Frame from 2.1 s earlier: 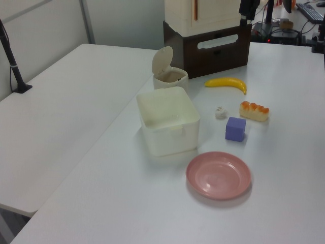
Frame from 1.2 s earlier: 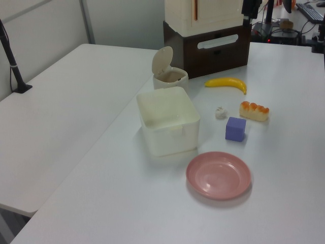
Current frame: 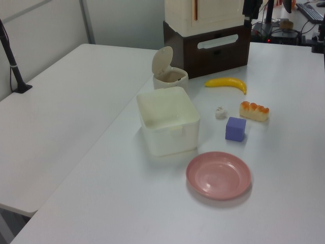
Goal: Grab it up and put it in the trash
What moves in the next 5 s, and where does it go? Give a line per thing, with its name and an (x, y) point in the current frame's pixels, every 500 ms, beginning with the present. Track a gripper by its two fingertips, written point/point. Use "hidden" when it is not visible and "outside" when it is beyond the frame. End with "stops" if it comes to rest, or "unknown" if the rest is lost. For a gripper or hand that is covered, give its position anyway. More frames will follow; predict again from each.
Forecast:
gripper: (254, 19)/(247, 27) (255, 18)/(248, 26) (258, 16)/(250, 23) (258, 15)/(250, 23) (258, 15)/(250, 23) (259, 17)/(251, 24) (252, 39)/(244, 49) (240, 64)/(235, 77) (241, 76)/(238, 90) (234, 96)/(232, 111) (230, 97)/(227, 113)

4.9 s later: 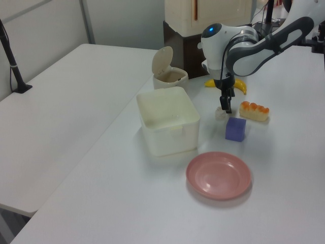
crumpled white paper ball: (220, 113) (220, 112) (219, 110) (216, 107) (204, 85) (189, 68) (182, 62) (174, 64) (169, 68) hidden hidden
gripper: (232, 97)/(229, 112) (226, 98)/(223, 113) (224, 109)/(224, 113) (222, 108)/(222, 111) (210, 87)/(209, 89) (195, 71)/(193, 73) (187, 65)/(185, 66) (178, 68)/(176, 69) (173, 72)/(170, 75) (179, 65)/(167, 72) (205, 37)/(191, 45)

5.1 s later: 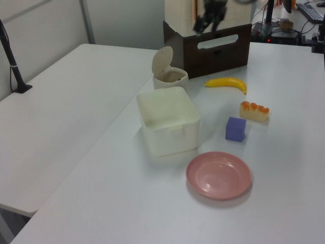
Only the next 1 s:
gripper: (212, 33)/(197, 41) (246, 12)/(233, 19) (251, 14)/(241, 21)

